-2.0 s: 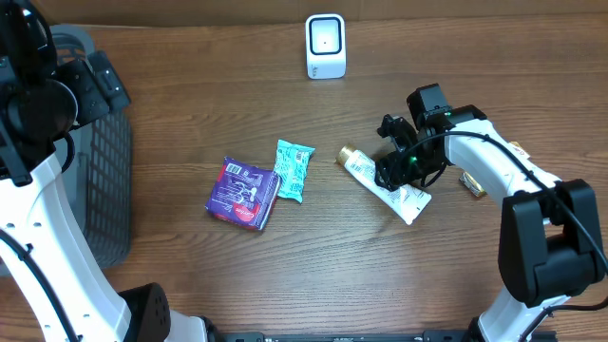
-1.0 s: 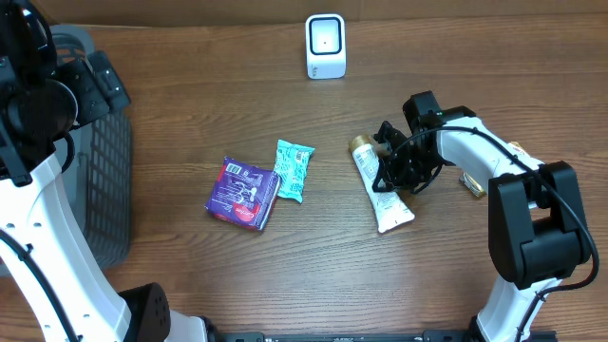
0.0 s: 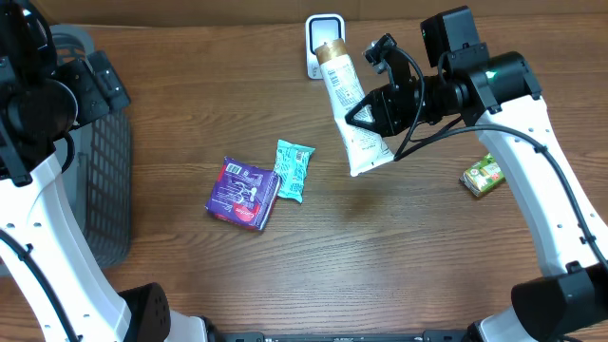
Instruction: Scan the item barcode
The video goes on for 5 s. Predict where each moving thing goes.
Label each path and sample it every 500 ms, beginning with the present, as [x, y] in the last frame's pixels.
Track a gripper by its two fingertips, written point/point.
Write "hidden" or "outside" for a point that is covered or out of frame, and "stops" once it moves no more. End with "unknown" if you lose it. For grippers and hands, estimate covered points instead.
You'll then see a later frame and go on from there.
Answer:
white tube with gold cap: [352, 111] [345, 51] hidden [344, 19] [348, 28] [354, 37] [351, 35] [395, 39] [447, 81] [472, 108] [488, 119]
robot's right gripper: [350, 119]/[352, 118] [341, 62]/[345, 60] [362, 5]/[365, 4] [354, 27]/[355, 25] [355, 36]/[356, 34] [364, 46]/[365, 44] [360, 46]/[362, 44] [395, 27]/[398, 25] [458, 82]/[461, 84] [491, 143]/[493, 145] [510, 137]/[519, 150]

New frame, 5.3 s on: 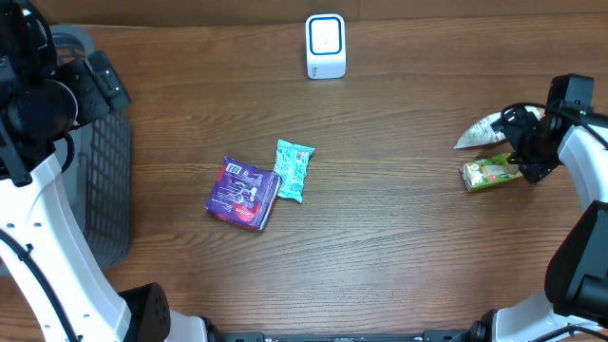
white tube with gold cap: [499, 126] [486, 115] stops
teal packet: [293, 170] [293, 170] [293, 170] [293, 170] [293, 170] [293, 171] [302, 177] [322, 172] [329, 170] stops
robot's right gripper: [496, 130]/[520, 165] [451, 103]/[480, 127] [333, 165]/[356, 176] [300, 180]/[318, 188] [301, 188]/[307, 191] [295, 190]/[302, 193] [304, 195]/[304, 195] [351, 169]/[372, 166] [344, 161]/[372, 176] [330, 181]/[351, 197] [348, 175]/[355, 179]

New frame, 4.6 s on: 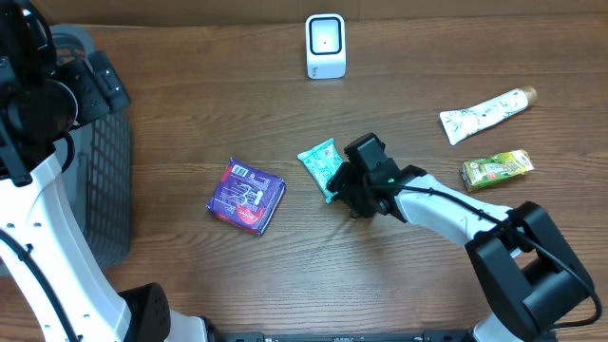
teal packet: [328, 170] [328, 174] [326, 174] [324, 175] [322, 175] [320, 175] [324, 170] [349, 143] [369, 125] [367, 82] [348, 16]
robot's right gripper: [331, 184]/[348, 197] [353, 160]/[364, 166] [345, 161]/[361, 167] [336, 172]/[347, 176] [337, 176]/[346, 179] [339, 178]/[340, 179] [343, 174]/[344, 174] [372, 150]/[372, 151] [401, 129]/[402, 129] [386, 88]/[387, 88] [368, 34]/[368, 34]

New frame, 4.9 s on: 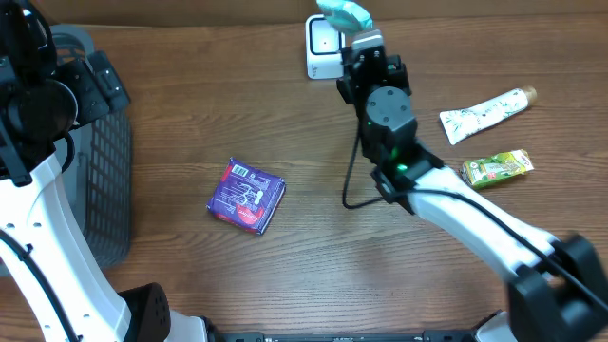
teal packet: [346, 14] [358, 21] [342, 25] [340, 25] [339, 21] [329, 20] [333, 20] [336, 22] [365, 46] [410, 84] [461, 124]
robot's right gripper: [369, 36]/[369, 36] [373, 35]/[373, 35] [356, 32]/[356, 32] [354, 36]/[355, 36] [354, 32]/[355, 32] [337, 9]/[337, 9] [341, 21]/[341, 21] [345, 17]/[345, 17] [367, 31]/[367, 31] [433, 87]/[433, 87] [523, 125]/[523, 125]

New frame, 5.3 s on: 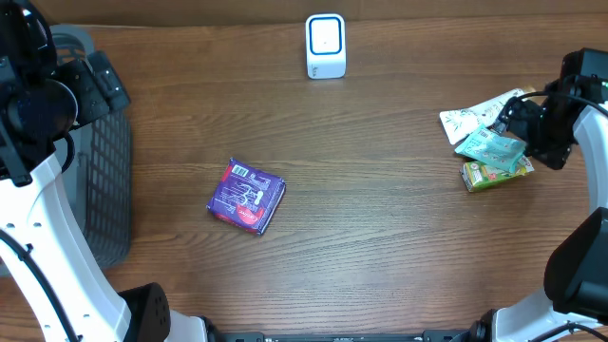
purple pack: [246, 196] [246, 196] [246, 196] [246, 196] [245, 199] [306, 178] [327, 170] [327, 191] [327, 203] [325, 202] [323, 200]
robot's right gripper: [493, 129]/[533, 155] [413, 86]/[448, 105] [297, 149]/[335, 157] [269, 181]/[301, 186] [267, 198]/[275, 199] [311, 184]/[312, 184] [369, 160]/[369, 160] [342, 186]/[345, 184] [332, 181]/[365, 176] [329, 208]/[357, 213] [327, 206]/[338, 208]

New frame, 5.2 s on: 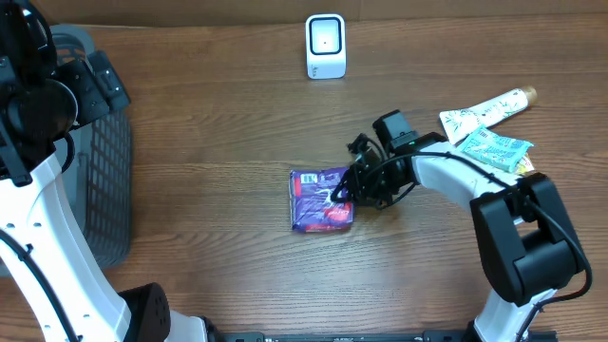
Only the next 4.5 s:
purple pack: [322, 199] [338, 138] [348, 88] [348, 57] [348, 26] [349, 16] [346, 19] [338, 19] [323, 44] [438, 55]
robot's right gripper: [335, 198]/[342, 200] [354, 142]/[357, 142] [370, 105]/[372, 105] [385, 21]/[387, 21] outside [356, 20]/[357, 19] [351, 27]/[351, 26] [354, 17]/[355, 17] [334, 61]/[335, 60] [471, 77]/[472, 77]

